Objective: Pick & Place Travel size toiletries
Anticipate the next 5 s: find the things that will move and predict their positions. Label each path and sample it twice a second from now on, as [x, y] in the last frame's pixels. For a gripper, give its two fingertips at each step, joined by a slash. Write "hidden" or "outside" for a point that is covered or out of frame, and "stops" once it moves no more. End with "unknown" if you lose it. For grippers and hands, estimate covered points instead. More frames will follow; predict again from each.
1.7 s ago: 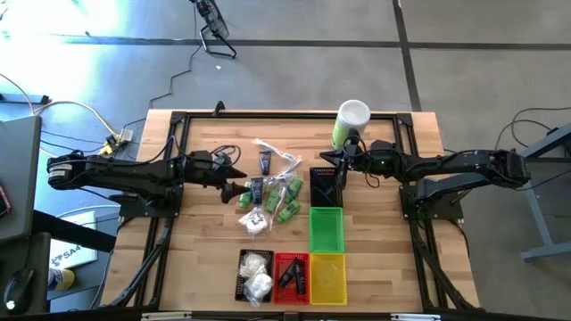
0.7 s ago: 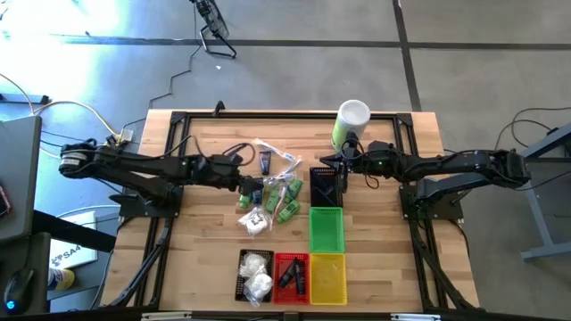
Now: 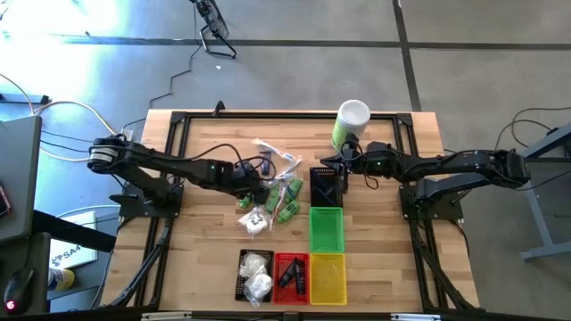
robot's left gripper: [249, 190]/[265, 195] [251, 190]/[267, 194] [252, 195]/[268, 200] [257, 198]/[273, 205] [261, 193]/[276, 201] [260, 194]/[275, 203] [262, 196]/[274, 204] [261, 193]/[272, 201] [259, 194]/[270, 202] [259, 200]/[270, 208] [258, 201]/[268, 209]

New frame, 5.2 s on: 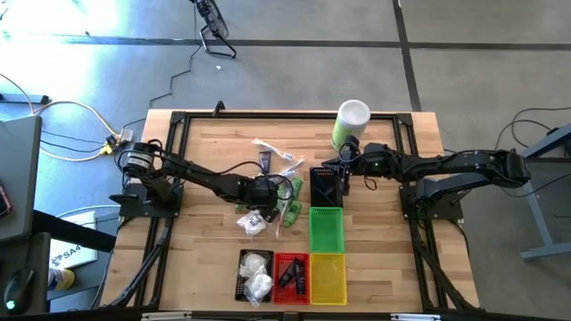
dark navy tube: hidden hidden hidden hidden [267, 177] [278, 165] [290, 161] [293, 166] stops
robot's left gripper: [258, 201]/[268, 209] [259, 201]/[266, 208] [260, 202]/[265, 207] [262, 202]/[267, 207] [264, 190]/[269, 195] [274, 168]/[279, 174] [283, 165]/[287, 172] [287, 169]/[291, 177] stops
robot's right gripper: [321, 164]/[321, 164] [321, 164]/[321, 164] [321, 164]/[321, 164] [321, 164]/[321, 164] [321, 163]/[321, 163] [317, 163]/[317, 163] [317, 166]/[317, 163] [308, 172]/[308, 163] [301, 167]/[301, 158] stops

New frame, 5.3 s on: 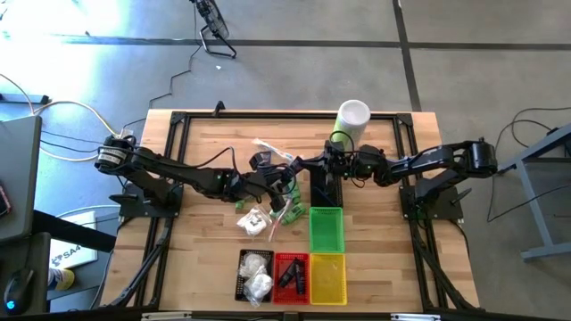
dark navy tube: [294, 168] [294, 169] [294, 182] [295, 203] [295, 232] [295, 264] [295, 282] stops
robot's left gripper: [287, 171]/[291, 180] [287, 171]/[292, 180] [285, 168]/[292, 181] [273, 169]/[278, 182] [271, 168]/[277, 182] [271, 168]/[277, 181] [271, 168]/[277, 181] [270, 169]/[276, 182] [270, 169]/[276, 182] [270, 166]/[277, 178] [284, 172]/[285, 174]
robot's right gripper: [300, 163]/[300, 163] [300, 164]/[300, 164] [300, 164]/[300, 164] [300, 186]/[300, 186] [301, 231]/[301, 231] [302, 258]/[302, 257] [297, 280]/[297, 280] [296, 280]/[292, 273] [300, 253]/[298, 247] [309, 213]/[309, 213] [310, 181]/[310, 181]

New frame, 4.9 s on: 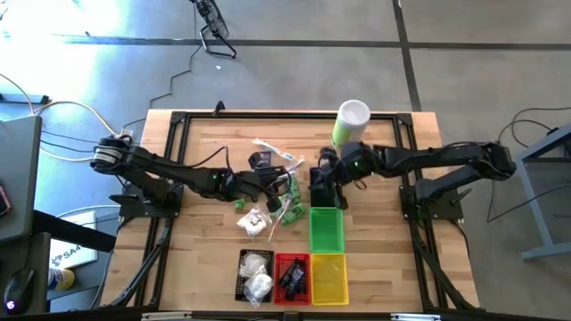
robot's left gripper: [287, 173]/[289, 178] [274, 163]/[274, 164] [250, 160]/[250, 161] [232, 164]/[232, 165] [229, 165]/[229, 165] stops
robot's right gripper: [309, 187]/[309, 187] [310, 161]/[310, 161] [306, 152]/[306, 152] [296, 158]/[296, 158] [281, 174]/[281, 174] [279, 182]/[279, 182] [282, 200]/[282, 194] [285, 214]/[281, 200] [290, 211]/[286, 199] [288, 208]/[286, 200] [287, 205]/[286, 202]

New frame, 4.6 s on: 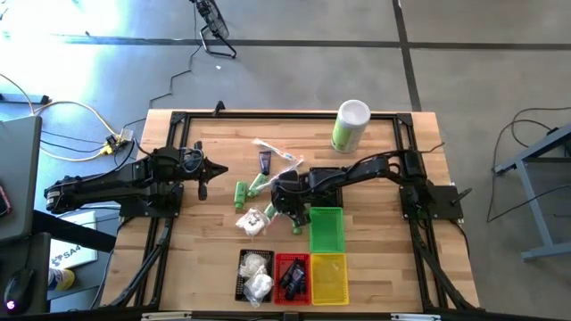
wrapped pink toothbrush: [276, 215] [274, 209] [278, 198] [290, 197] [306, 215] [324, 238] [338, 257] [345, 270] [347, 273] [334, 276] [327, 279]
bag of white cotton: [252, 222] [244, 219] stops
robot's right gripper: [287, 207]/[286, 201] [288, 205]/[287, 202] [297, 197]/[297, 194] [311, 204]/[312, 201] [322, 222]/[323, 220] [344, 248]/[346, 245] [356, 267]/[358, 265] [366, 282]/[367, 279] [369, 266]/[370, 263] [348, 285]/[349, 283] [342, 286]/[345, 285]

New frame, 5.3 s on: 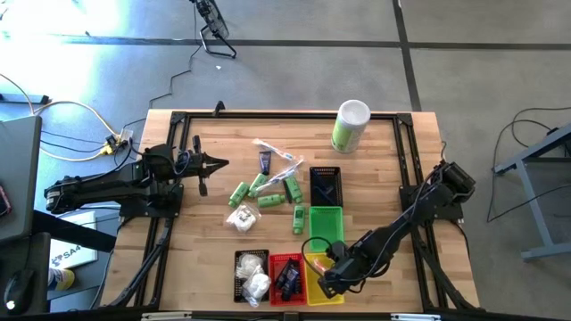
robot's right gripper: [340, 286]/[343, 284] [334, 286]/[344, 281] [341, 288]/[345, 285] [347, 271]/[347, 271] [352, 227]/[352, 227] [349, 206]/[349, 206] [348, 199]/[348, 199] [340, 202]/[340, 202] [347, 194]/[347, 194] [352, 194]/[352, 194] [357, 190]/[357, 190]

